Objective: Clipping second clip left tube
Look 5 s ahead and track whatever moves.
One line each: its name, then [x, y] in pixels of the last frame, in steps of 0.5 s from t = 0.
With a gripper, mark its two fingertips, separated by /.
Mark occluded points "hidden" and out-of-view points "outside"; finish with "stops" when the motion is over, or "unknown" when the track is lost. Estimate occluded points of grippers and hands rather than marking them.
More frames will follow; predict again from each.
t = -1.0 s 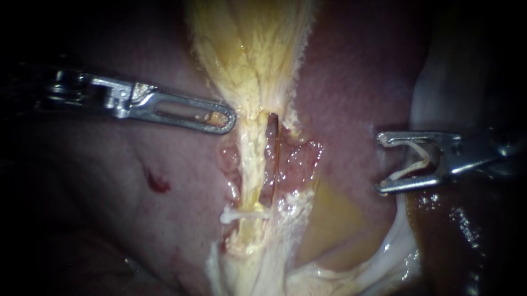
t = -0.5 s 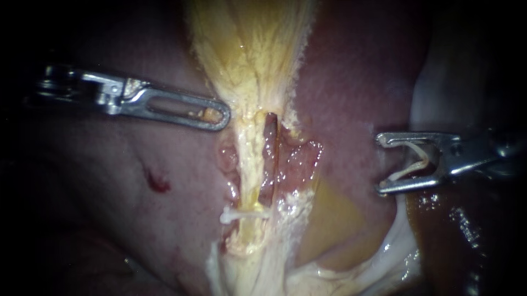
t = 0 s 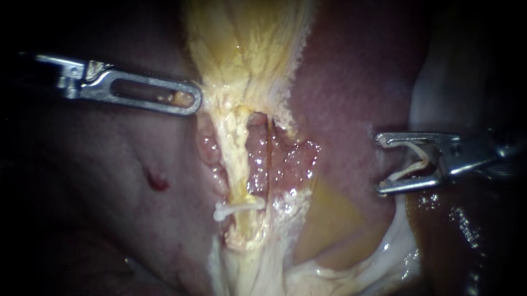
white surgical clip: [407, 162] [392, 169] [338, 183] [305, 190] [292, 193] [284, 195] [277, 197] [257, 205] [237, 212] [227, 219] [228, 231]
white surgical clip: [238, 208] [239, 209] [239, 210] [240, 210] [240, 210] [240, 210] [240, 210] [238, 212] [231, 216] [226, 219] [226, 227]
right gripper: [376, 138]/[376, 191] [361, 146]/[363, 197] [310, 161]/[308, 213] [277, 170]/[275, 221] [265, 172]/[263, 223] [259, 175]/[257, 223] [254, 178]/[252, 224] [237, 185]/[231, 233] [208, 192]/[211, 240] [193, 198]/[201, 247] [194, 214]/[205, 261]

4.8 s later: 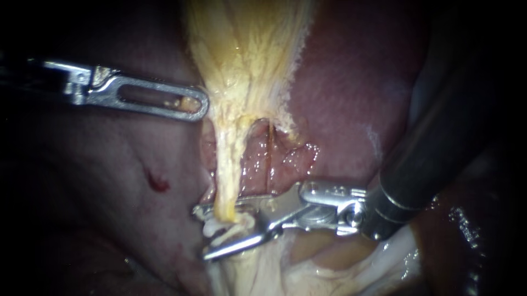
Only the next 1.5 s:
white surgical clip: [228, 227] [228, 238] [227, 246] [221, 243]
white surgical clip: [226, 223] [225, 233] [224, 242] [226, 244]
right gripper: [194, 209]/[204, 257] [193, 221]/[206, 268] [191, 232]/[204, 273] [189, 238]/[195, 257]

